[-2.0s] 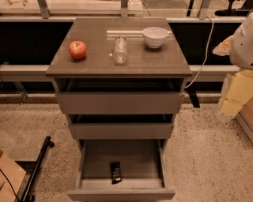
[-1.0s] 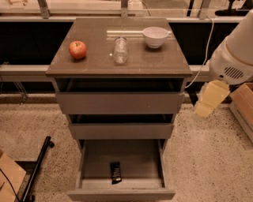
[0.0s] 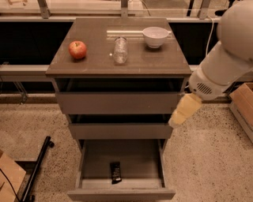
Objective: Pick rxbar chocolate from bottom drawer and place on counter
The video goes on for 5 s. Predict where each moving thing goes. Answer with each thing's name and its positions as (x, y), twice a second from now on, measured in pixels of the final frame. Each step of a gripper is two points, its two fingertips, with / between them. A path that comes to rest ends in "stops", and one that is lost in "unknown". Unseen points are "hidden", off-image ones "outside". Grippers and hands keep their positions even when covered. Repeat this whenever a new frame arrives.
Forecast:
robot gripper: (172, 125)/(191, 85) (161, 129)/(186, 97) (155, 129)/(183, 102) (150, 130)/(181, 108) (141, 133)/(176, 122) (134, 136)/(172, 133) (131, 138)/(169, 136) (126, 139)/(161, 142) (123, 141)/(157, 146) (120, 144)/(153, 150) (115, 149)/(147, 157)

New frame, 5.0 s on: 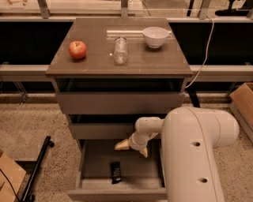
robot gripper: (115, 149)/(147, 157) (111, 153)/(141, 162) (109, 155)/(138, 165) (108, 158)/(136, 168) (106, 160)/(134, 172) (105, 163)/(132, 175) (104, 166)/(132, 180) (108, 171)/(128, 179) (113, 174)/(120, 178) (113, 174)/(119, 178) (112, 175)/(118, 178)

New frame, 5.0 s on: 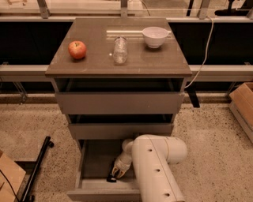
black chocolate rxbar: (114, 171) (119, 173) (123, 175) (126, 177) stops
robot gripper: (112, 175)/(118, 178) (116, 173)/(121, 176) (120, 172)/(123, 174) (122, 171)/(125, 173) (123, 171)/(126, 173) (123, 172)/(126, 174) (117, 169)/(132, 176) (109, 165)/(136, 179) (106, 165)/(134, 180) (108, 167)/(134, 181) (112, 171)/(136, 183)

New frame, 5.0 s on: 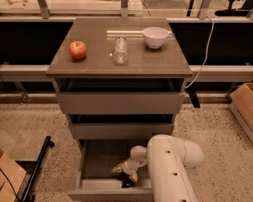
black chocolate rxbar: (126, 177) (122, 174) (118, 169) stops
robot gripper: (112, 171)/(136, 183) (116, 175)/(124, 181) (117, 177)/(121, 180) (115, 176)/(124, 182) (109, 169)/(136, 186) (109, 169)/(136, 186) (109, 169)/(136, 186) (111, 170)/(136, 185) (110, 168)/(135, 185) (110, 168)/(135, 186) (110, 165)/(136, 182)

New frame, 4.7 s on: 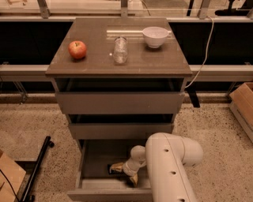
robot gripper: (110, 168)/(136, 186) (110, 163)/(136, 180) (111, 158)/(137, 174) (108, 158)/(135, 173) (104, 157)/(130, 171) (104, 159)/(131, 172) (105, 161)/(131, 174) (106, 164)/(130, 175) (110, 166)/(129, 175) (110, 166)/(129, 174) (107, 164)/(130, 175)

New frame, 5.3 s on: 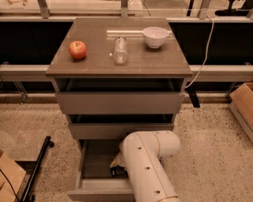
black chocolate rxbar: (120, 171) (123, 172) (125, 172) (122, 173) (118, 173) (123, 175) (132, 176) (139, 175) (144, 167) (149, 150) (153, 129)
robot gripper: (110, 167)/(129, 175) (113, 169)/(129, 174) (116, 170)/(129, 174) (117, 170)/(129, 174) (116, 168)/(125, 173) (121, 170)/(129, 175) (132, 172)/(138, 177) (139, 170)/(145, 175) (145, 163)/(151, 168) (150, 145)/(156, 150) (155, 123)/(160, 127)

